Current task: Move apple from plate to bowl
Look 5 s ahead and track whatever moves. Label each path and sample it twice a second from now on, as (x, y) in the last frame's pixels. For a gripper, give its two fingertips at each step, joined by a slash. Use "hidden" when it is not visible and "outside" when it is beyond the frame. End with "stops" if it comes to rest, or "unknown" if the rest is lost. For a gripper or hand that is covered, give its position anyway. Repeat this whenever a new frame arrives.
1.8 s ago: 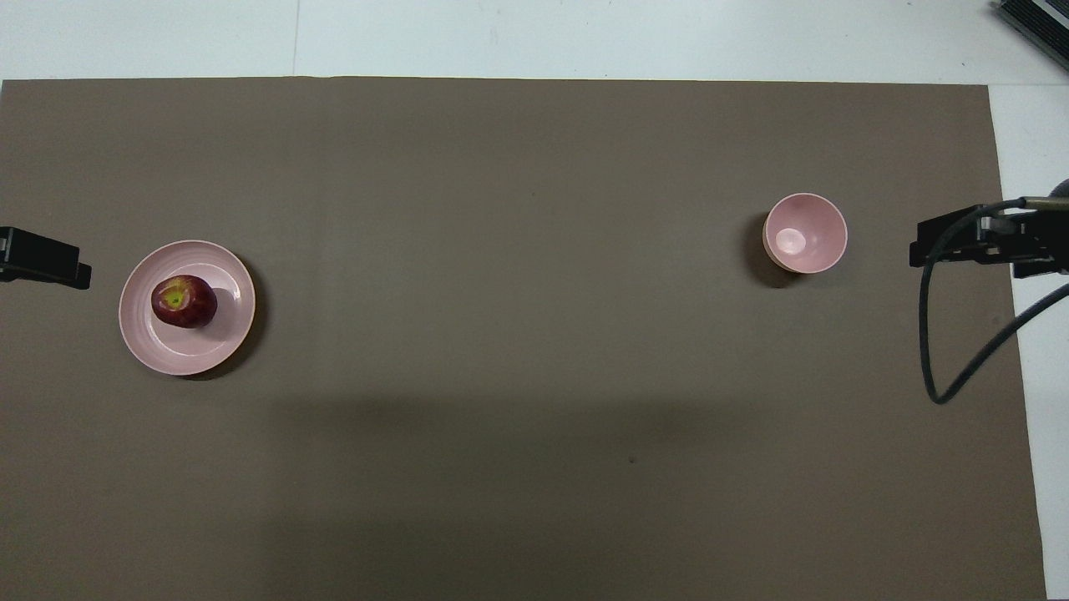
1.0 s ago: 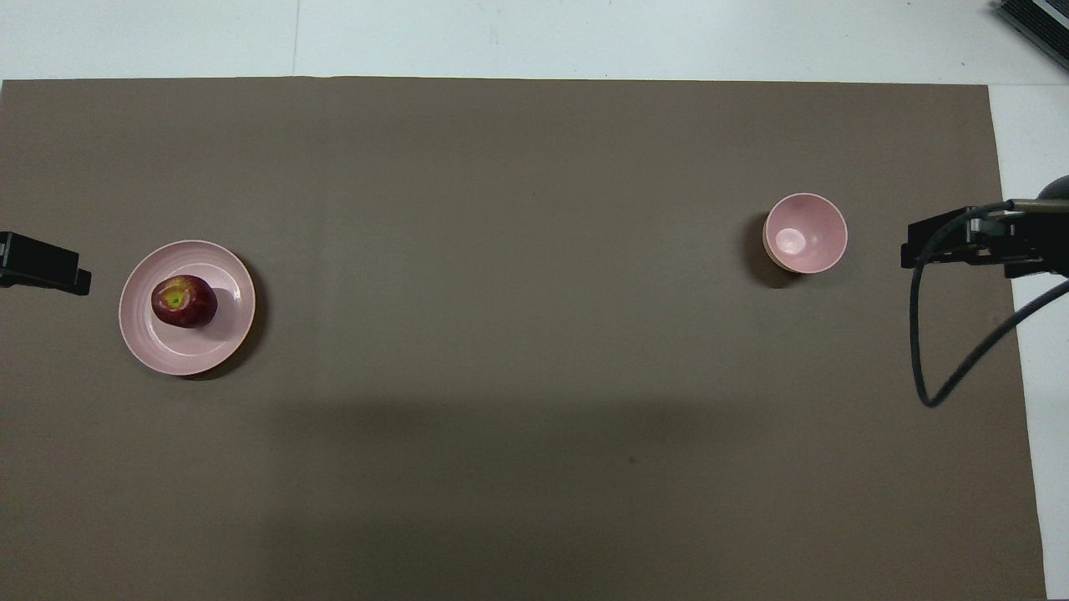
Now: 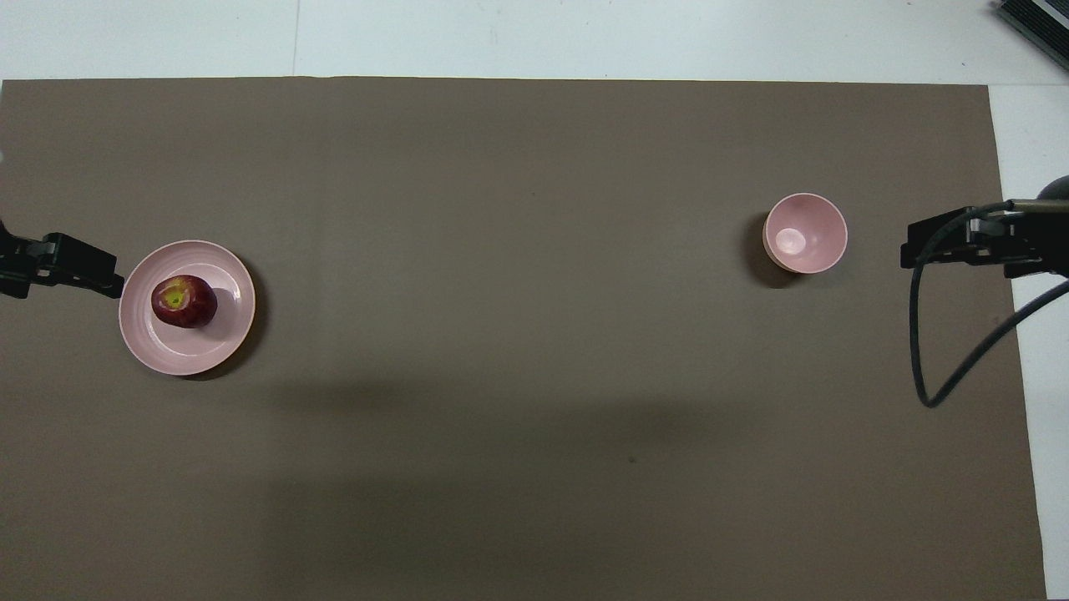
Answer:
red apple: (184, 302) (184, 302) (184, 302) (184, 302) (181, 302) (179, 302) (191, 304) (232, 300) (300, 291) (394, 290) (494, 297)
robot's left gripper: (111, 287)/(22, 287) (143, 274)/(64, 273) (176, 284)/(106, 284) (201, 295)/(136, 294) (199, 299)/(137, 295) (209, 304)/(152, 300) (220, 309)/(172, 310) (250, 293)/(204, 308) (325, 272)/(293, 312) (419, 265)/(390, 319) (514, 268)/(490, 332)
robot's right gripper: (1006, 265)/(909, 256) (1007, 265)/(909, 256) (1007, 265)/(909, 256) (1008, 265)/(911, 256) (1009, 265)/(911, 256) (1010, 265)/(912, 255) (1010, 265)/(912, 255) (1013, 266)/(915, 255) (1013, 266)/(915, 255) (985, 260)/(893, 248) (883, 246)/(817, 224)

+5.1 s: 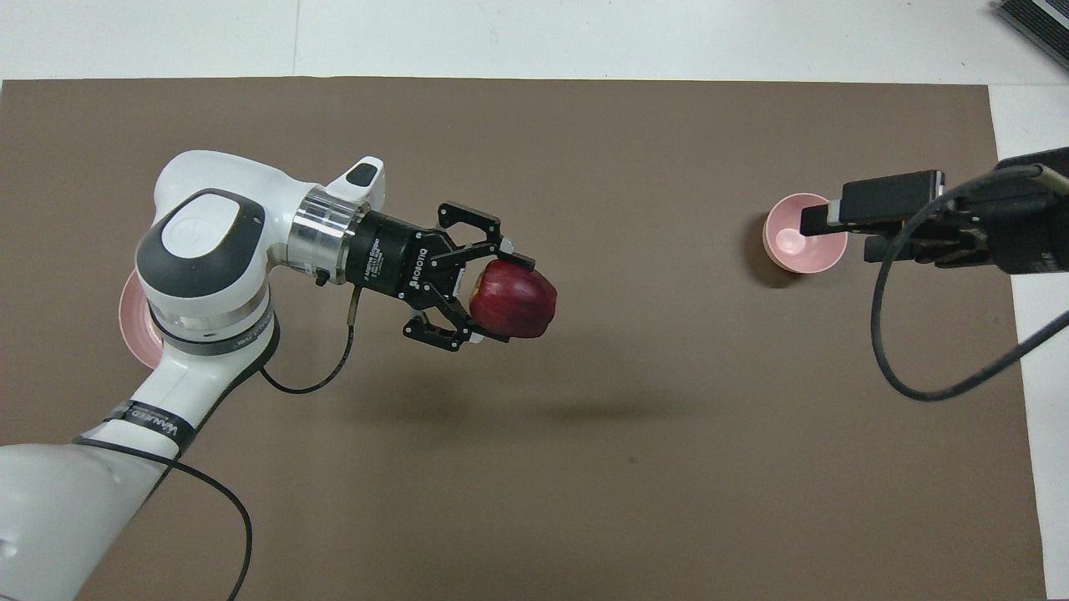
red apple: (513, 299) (633, 303) (692, 314) (710, 321) (725, 328) (732, 332) (739, 327) (764, 310) (816, 275) (831, 239) (825, 229)
robot's left gripper: (534, 268)/(511, 333) (644, 261)/(631, 339) (704, 269)/(697, 353) (727, 277)/(721, 361) (731, 279)/(726, 364) (746, 287)/(741, 372) (745, 286)/(740, 371) (738, 266)/(733, 367) (675, 291)/(646, 368) (595, 313)/(545, 360) (484, 289)/(432, 326)
robot's right gripper: (862, 248)/(803, 222) (785, 284)/(759, 261) (757, 302)/(751, 284) (748, 311)/(750, 295) (735, 313)/(732, 299) (716, 320)/(710, 308) (710, 317)/(705, 307) (742, 300)/(738, 285) (813, 268)/(788, 254) (846, 235)/(802, 221) (843, 211)/(791, 204)

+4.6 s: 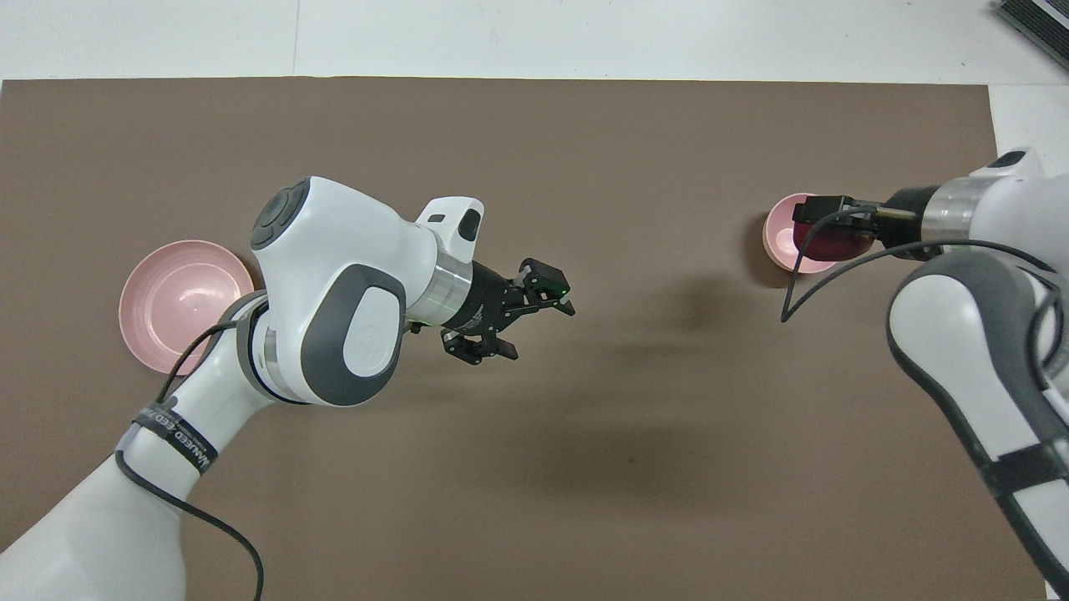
red apple: (832, 230) (823, 228) (814, 225) (805, 232) stops
robot's left gripper: (571, 310)/(520, 351) (457, 278)/(406, 316) (371, 254)/(317, 286) (282, 237)/(221, 252) (174, 225)/(100, 217) (102, 245)/(15, 227) (79, 290)/outside (93, 294)/outside (89, 303)/outside (94, 322)/outside (92, 322)/outside
robot's right gripper: (846, 226)/(798, 214) (840, 207)/(788, 201) (833, 213)/(782, 208) (835, 225)/(784, 221) (832, 228)/(782, 225) (840, 223)/(782, 218) (863, 204)/(798, 197) (923, 191)/(847, 177) (1005, 216)/(913, 202) (1039, 267)/(939, 251) (1045, 288)/(942, 275)

